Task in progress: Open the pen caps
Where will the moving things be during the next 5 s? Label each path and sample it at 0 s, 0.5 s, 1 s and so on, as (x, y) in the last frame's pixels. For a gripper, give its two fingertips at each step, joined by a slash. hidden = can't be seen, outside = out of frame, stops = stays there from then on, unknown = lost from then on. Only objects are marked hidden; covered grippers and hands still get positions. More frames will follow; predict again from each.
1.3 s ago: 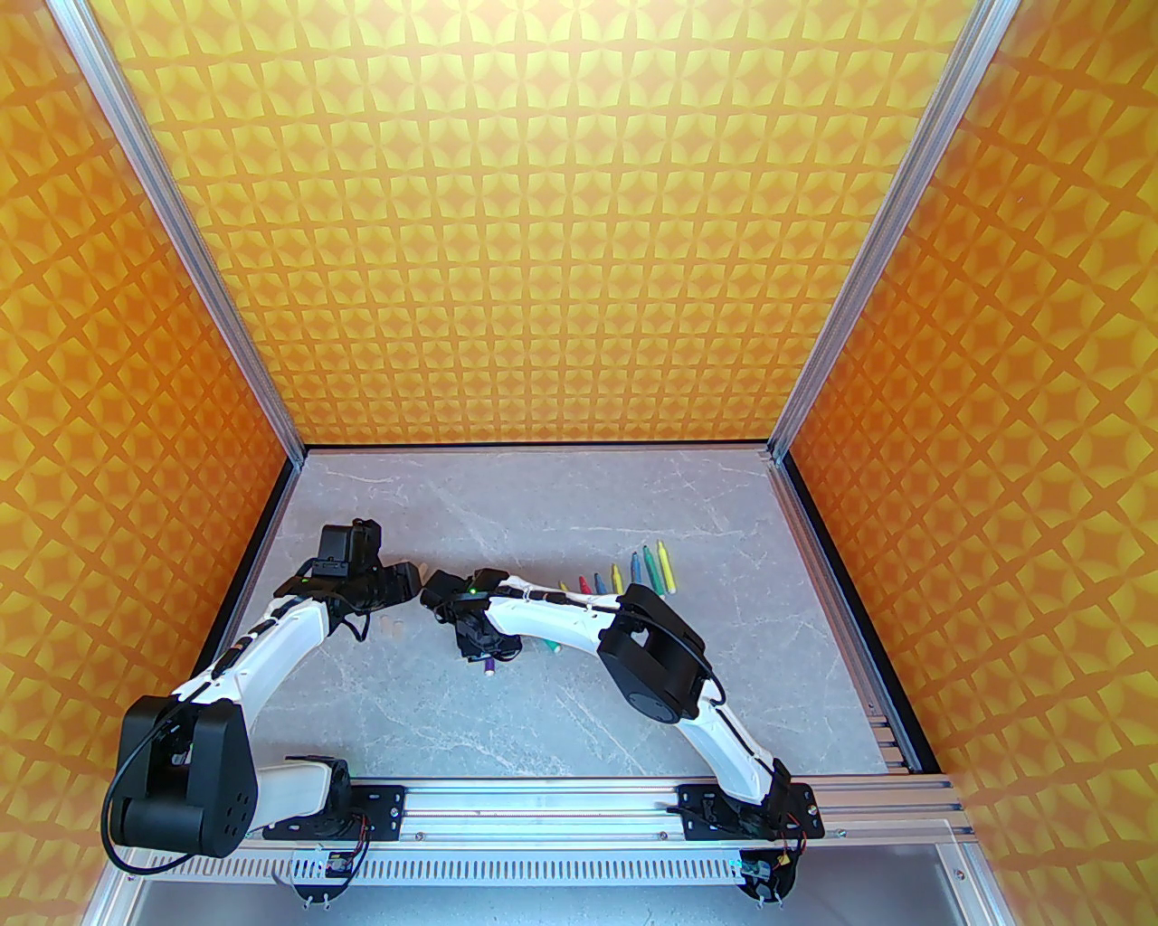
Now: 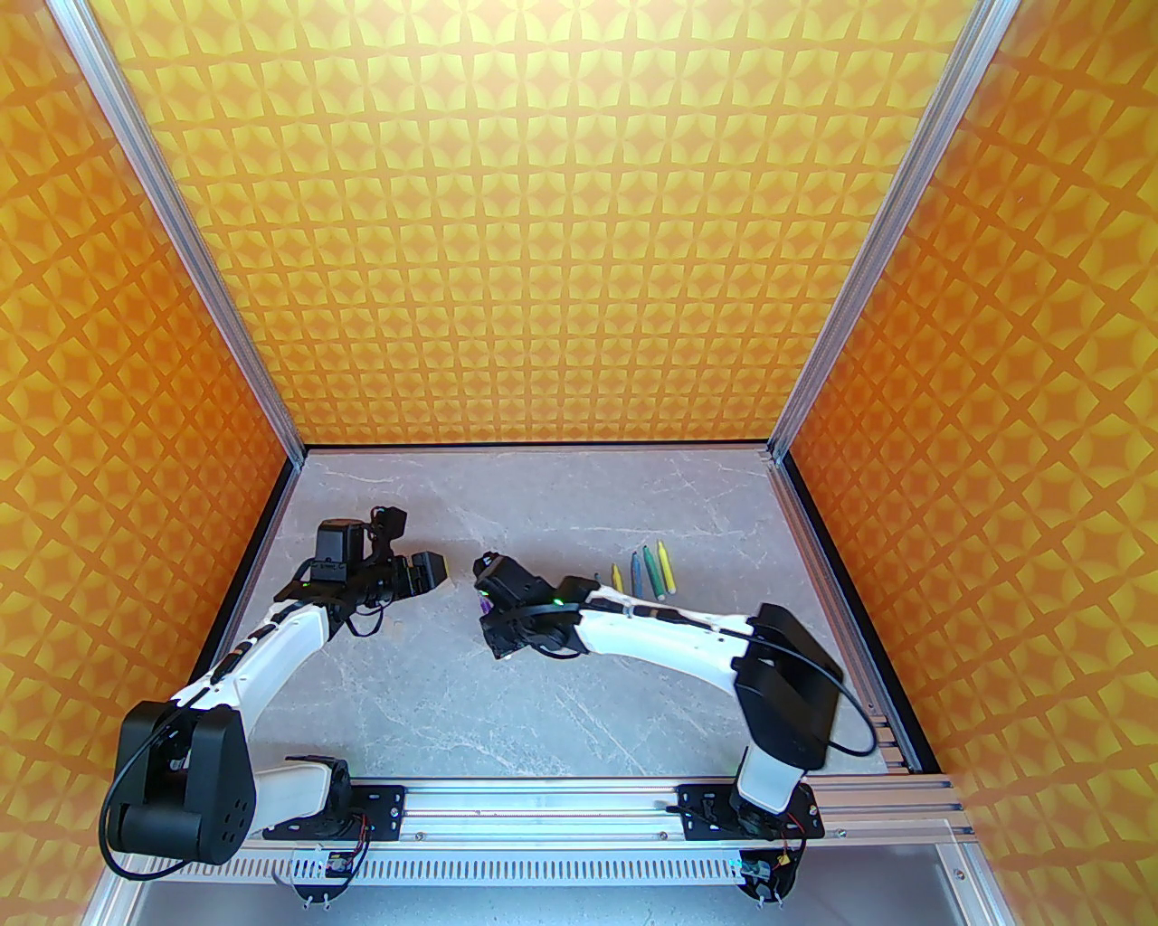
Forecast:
purple pen: (496, 626) (482, 619) (472, 613) (467, 611) (465, 611) (471, 616) (505, 644) (514, 641) stops
clear pen cap: (480, 597) (466, 590) (456, 586) (450, 584) (447, 584) hidden hidden hidden hidden hidden hidden
left gripper: (451, 566)/(441, 584) (459, 568)/(450, 585) (461, 573)/(452, 590) (460, 575)/(452, 589) (457, 577)/(453, 587) (455, 574)/(453, 581) (450, 556)/(449, 564) (439, 603)/(442, 607) (432, 635)/(439, 637) (408, 623)/(425, 624) (371, 597)/(404, 597)
right gripper: (490, 633)/(501, 628) (480, 628)/(490, 622) (470, 622)/(481, 617) (464, 620)/(475, 615) (461, 620)/(472, 614) (465, 624)/(476, 618) (500, 653)/(511, 646) (510, 650)/(520, 642) (513, 651)/(524, 644) (554, 634)/(579, 631) (618, 603)/(666, 606)

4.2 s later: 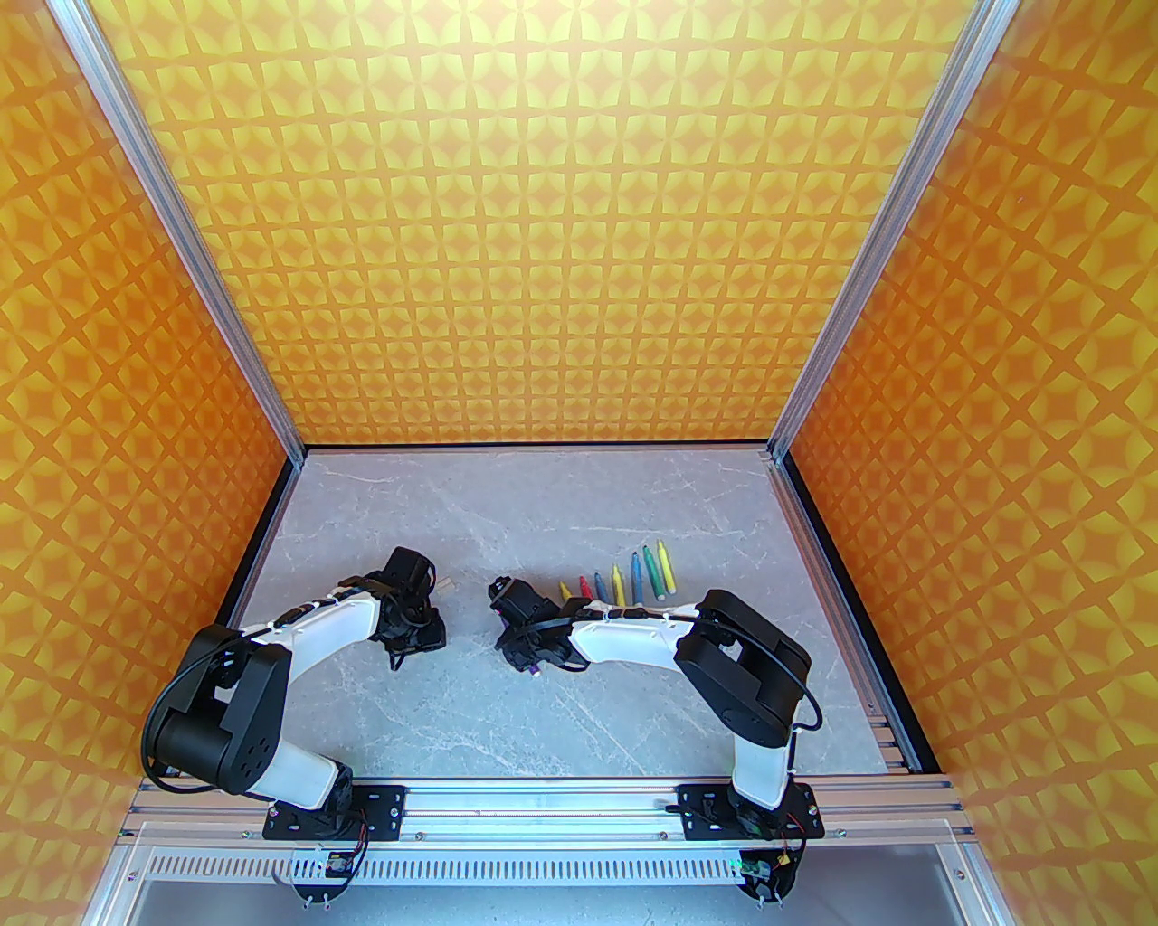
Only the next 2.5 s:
left gripper: (431, 638)/(438, 640) (393, 613)/(417, 613) (356, 587)/(395, 586) (324, 559)/(376, 557) (308, 561)/(380, 552) (317, 561)/(387, 552)
right gripper: (516, 653)/(527, 646) (580, 622)/(614, 621) (644, 591)/(701, 597) (693, 564)/(769, 575) (686, 552)/(762, 562) (666, 559)/(736, 561)

